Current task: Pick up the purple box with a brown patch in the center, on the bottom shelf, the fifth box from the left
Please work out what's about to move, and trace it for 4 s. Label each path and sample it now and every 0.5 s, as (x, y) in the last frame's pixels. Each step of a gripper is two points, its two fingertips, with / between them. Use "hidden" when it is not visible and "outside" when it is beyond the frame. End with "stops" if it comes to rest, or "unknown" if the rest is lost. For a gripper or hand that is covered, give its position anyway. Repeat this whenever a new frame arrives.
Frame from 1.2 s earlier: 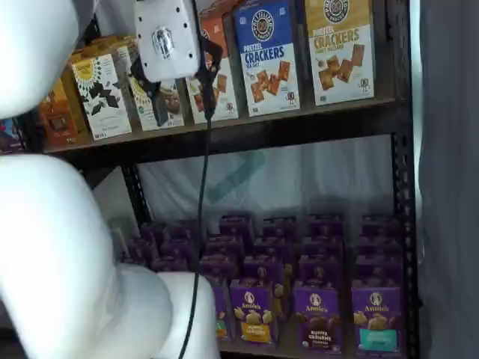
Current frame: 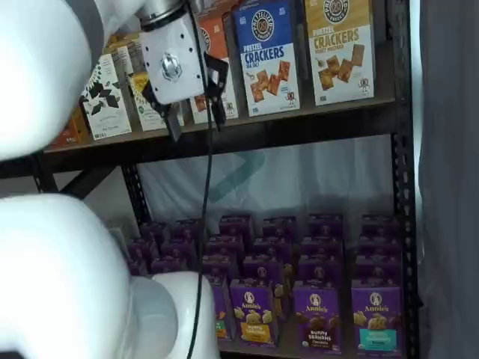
gripper: (178, 133)/(219, 123) (188, 162)/(228, 153) (198, 214)/(236, 211) (221, 259)/(257, 256) (238, 282)/(273, 282) (248, 301)/(281, 302) (252, 308)/(284, 309) (254, 307)/(285, 308) (257, 304)/(285, 305)

